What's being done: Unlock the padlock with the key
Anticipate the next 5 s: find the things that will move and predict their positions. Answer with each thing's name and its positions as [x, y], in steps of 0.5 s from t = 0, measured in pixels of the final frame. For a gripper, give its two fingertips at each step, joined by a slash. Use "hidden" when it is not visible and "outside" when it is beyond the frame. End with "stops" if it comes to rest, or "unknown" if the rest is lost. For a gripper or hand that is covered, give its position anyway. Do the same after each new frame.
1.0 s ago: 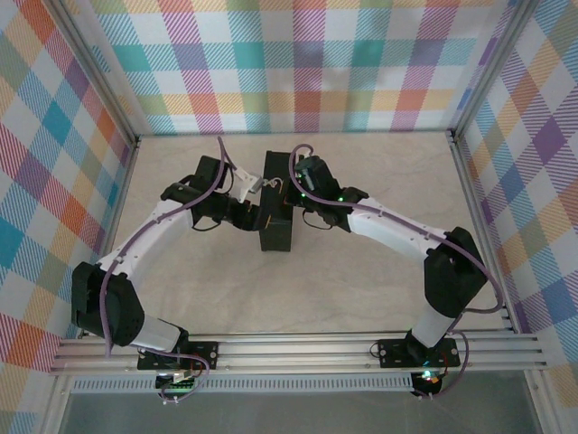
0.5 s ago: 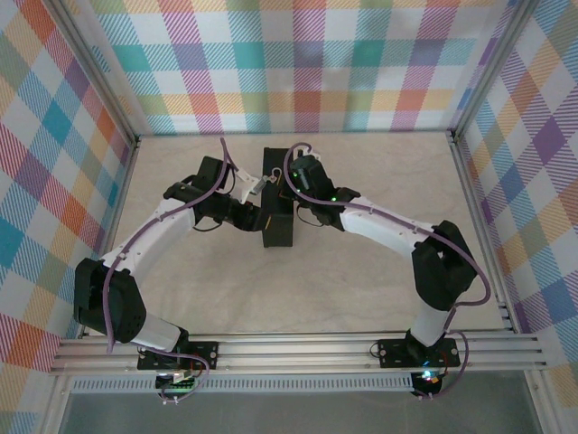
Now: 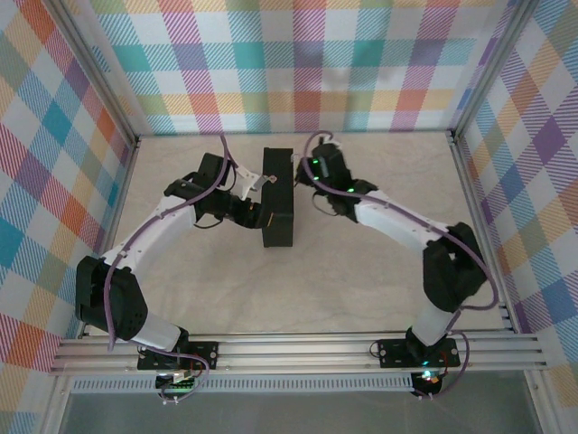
dark tin box with Starry Night lid: [278, 197] [278, 197] [278, 197] [278, 197] [278, 197] [277, 197] [280, 196] [281, 196] [280, 197] [282, 197] [291, 192]
small padlock with key: [297, 169] [370, 226] [372, 229] stops
robot's left gripper: [258, 213]/[271, 219] [250, 201]/[266, 207] [239, 195]/[259, 200] [214, 190]/[244, 185] [198, 198]/[229, 190] [197, 202]/[228, 194] [195, 203]/[225, 194] [196, 203]/[226, 194] [196, 203]/[226, 195] [196, 203]/[226, 195] [210, 202]/[238, 193]
robot's right gripper: [304, 163]/[305, 164] [369, 218]/[369, 219] [366, 214]/[384, 224] [294, 180]/[321, 184] [269, 192]/[300, 192] [260, 192]/[290, 191] [264, 191]/[289, 192] [268, 192]/[296, 196] [267, 194]/[297, 196] [266, 196]/[293, 196] [293, 185]/[310, 195]

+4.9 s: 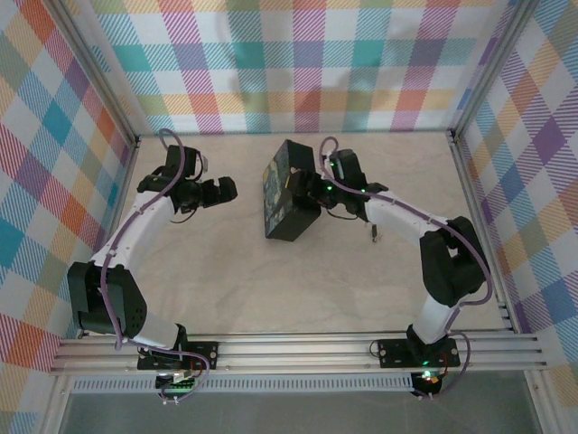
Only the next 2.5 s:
robot's left gripper: [200, 201]/[230, 192] [251, 211]/[278, 203] [242, 202]/[271, 196] [174, 215]/[205, 207] [173, 224]/[203, 216] [178, 217]/[208, 212]
robot's right gripper: [288, 186]/[307, 195] [307, 202]/[323, 216] [305, 201]/[322, 214] [373, 197]/[403, 201] [384, 216]/[413, 218] [383, 210]/[413, 211]

